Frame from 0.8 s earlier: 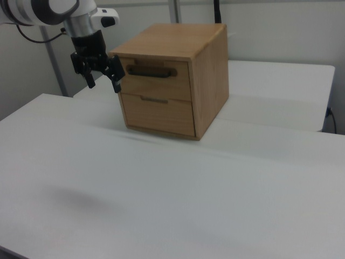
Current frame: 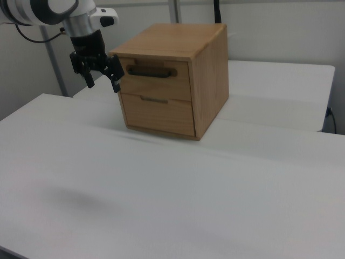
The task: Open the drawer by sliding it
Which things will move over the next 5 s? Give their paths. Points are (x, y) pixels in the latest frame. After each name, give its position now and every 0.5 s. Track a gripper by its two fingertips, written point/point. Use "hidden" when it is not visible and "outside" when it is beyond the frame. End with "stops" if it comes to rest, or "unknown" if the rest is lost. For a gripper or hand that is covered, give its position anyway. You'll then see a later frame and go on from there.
wooden drawer with black handle: (165, 68) (165, 68) (165, 68) (165, 68) (165, 68) (165, 68) (165, 68) (164, 69) (162, 71) (158, 74) (143, 85)
gripper: (117, 91)/(93, 87) (117, 91)/(93, 87) (109, 91)/(87, 83) (120, 74)/(112, 53) (138, 71)/(138, 53) (153, 82)/(154, 70) (158, 86)/(158, 75) (157, 79)/(157, 71) (156, 79)/(156, 74) (145, 84)/(145, 80) (119, 101)/(119, 96)

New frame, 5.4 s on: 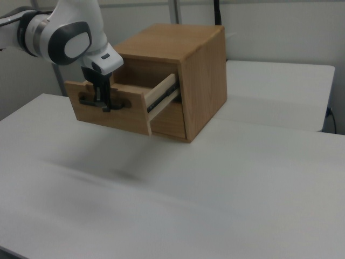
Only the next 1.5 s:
gripper: (107, 111)/(108, 107) (91, 103)/(89, 87) (80, 100)/(70, 86) (108, 96)/(85, 94)

